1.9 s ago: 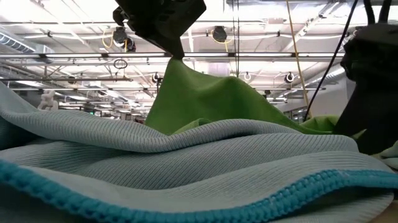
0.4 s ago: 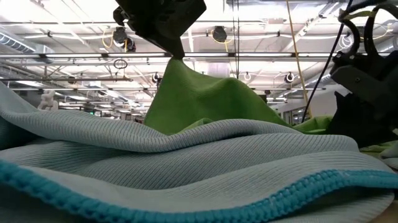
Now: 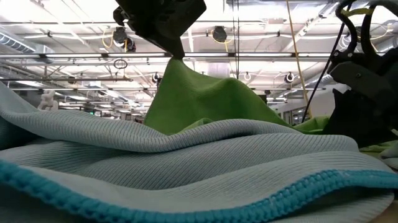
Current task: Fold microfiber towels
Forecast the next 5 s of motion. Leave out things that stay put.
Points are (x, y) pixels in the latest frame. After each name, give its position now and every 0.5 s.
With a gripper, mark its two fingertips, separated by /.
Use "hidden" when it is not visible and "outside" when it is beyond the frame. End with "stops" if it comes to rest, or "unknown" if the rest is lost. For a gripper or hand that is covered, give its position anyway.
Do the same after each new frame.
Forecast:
green microfiber towel: (219, 113) (219, 113) (218, 105) (236, 74) (240, 41) (247, 79) (234, 112) (230, 118) (230, 118) (230, 118) (233, 84)
robot's left gripper: (182, 56)/(182, 56) (182, 57)/(182, 57) (191, 39)/(191, 39) outside outside outside (64, 88)/(64, 88) (73, 106)/(73, 106) (76, 105)/(76, 104) (87, 94)/(87, 94) outside
robot's right gripper: (321, 157)/(335, 163) (313, 156)/(325, 162) (328, 156)/(329, 156) (336, 98)/(336, 98) outside (390, 38)/(389, 39) outside outside outside outside (353, 9)/(353, 9)

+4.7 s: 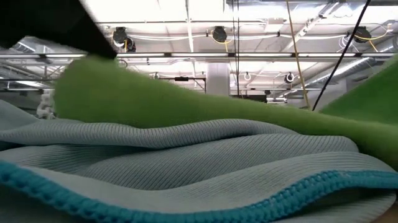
green microfiber towel: (227, 111) (236, 65) (235, 82) (234, 95) (231, 97) (232, 101) (231, 86) (235, 107) (236, 119) (236, 125) (236, 127)
robot's left gripper: (117, 51)/(117, 51) outside outside outside (124, 4)/(124, 4) (102, 79)/(102, 79) (77, 13)/(77, 13) (96, 76)/(96, 76) (104, 90)/(104, 90) (109, 86)/(109, 86) (119, 95)/(119, 95)
robot's right gripper: outside outside (360, 26)/(360, 26) outside outside outside outside outside (365, 104)/(365, 104) (354, 121)/(354, 121) (351, 123)/(351, 123)

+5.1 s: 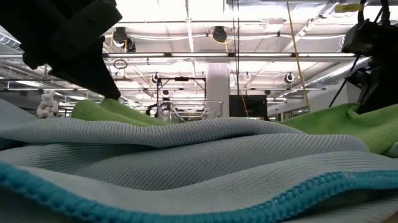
robot's left gripper: (118, 97)/(118, 97) (113, 110)/(113, 110) (116, 109)/(116, 109) (122, 96)/(122, 96) (144, 93)/(144, 93) (154, 91)/(154, 91) (148, 99)/(149, 100) (147, 102)/(148, 103) (140, 81)/(150, 79) (155, 27)/(164, 15) (138, 76)/(132, 75)
robot's right gripper: (355, 124)/(355, 124) (350, 122)/(350, 122) (346, 121)/(346, 121) (335, 115)/(335, 115) (356, 142)/(355, 142) (346, 139)/(346, 139) (330, 132)/(329, 132) (326, 133)/(323, 130) (359, 130)/(351, 131) (385, 105)/(368, 112) outside

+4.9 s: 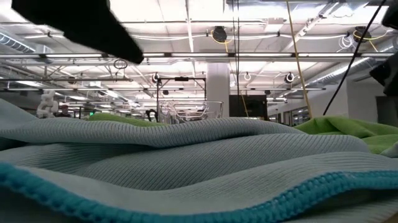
green microfiber towel: (235, 134) (235, 134) (235, 134) (235, 134) (230, 130) (226, 126) (222, 124) (219, 122) (217, 118) (216, 113) (215, 108)
robot's left gripper: (143, 63)/(141, 59) (123, 100)/(113, 110) (118, 111)/(92, 127) (110, 118)/(93, 128) (110, 118)/(108, 119) (117, 78)/(116, 78) (123, 80)/(122, 80) (133, 73)/(130, 73) (116, 77)/(98, 85) (140, 105)/(120, 123) (140, 130)/(128, 142)
robot's right gripper: outside/(391, 100) (380, 79)/(358, 88) (324, 64)/(315, 73) (303, 66)/(300, 78) (237, 56)/(240, 69) (141, 73)/(158, 81) (124, 82)/(141, 85) (132, 95)/(136, 95) (145, 84)/(145, 85) (157, 74)/(157, 74) (165, 69)/(165, 69)

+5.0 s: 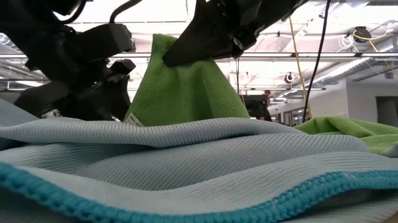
green microfiber towel: (215, 108) (221, 99) (280, 77) (227, 53) (243, 69) (258, 86) (274, 102) (284, 120) (285, 128) (284, 134) (283, 138)
robot's left gripper: (140, 130)/(128, 142) (147, 103)/(147, 103) outside outside outside outside (207, 57)/(207, 57) (221, 101)/(221, 101) (218, 116)/(219, 116) (216, 129)/(221, 130) (221, 80)/(226, 76)
robot's right gripper: (165, 69)/(165, 69) (180, 50)/(180, 50) outside outside outside (278, 5)/(278, 6) (270, 68)/(269, 69) (271, 106)/(271, 107) (267, 115)/(267, 116) (269, 122)/(274, 126) (276, 76)/(277, 85)

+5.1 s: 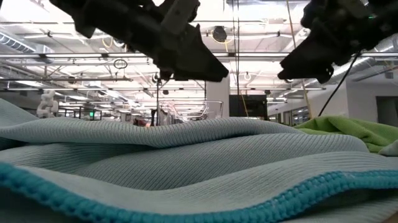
green microfiber towel: (283, 138) (283, 138) (283, 138) (283, 138) (283, 138) (283, 138) (283, 138) hidden hidden (277, 123) (271, 118)
robot's left gripper: (223, 82)/(228, 77) (236, 137)/(241, 136) (227, 125)/(228, 122) (256, 99)/(260, 94) (241, 165)/(243, 164) (246, 84)/(247, 77) (221, 89)/(220, 89) (221, 88)/(220, 88) (226, 61)/(226, 56) (227, 57)/(228, 55) (222, 116)/(230, 127)
robot's right gripper: (279, 73)/(279, 82) (274, 113)/(273, 116) (267, 115)/(268, 116) (261, 133)/(261, 134) (261, 146)/(261, 146) (272, 101)/(271, 103) (307, 101)/(294, 106) (327, 161)/(303, 151) (314, 182)/(305, 175) (292, 116)/(291, 116) (288, 99)/(287, 99)

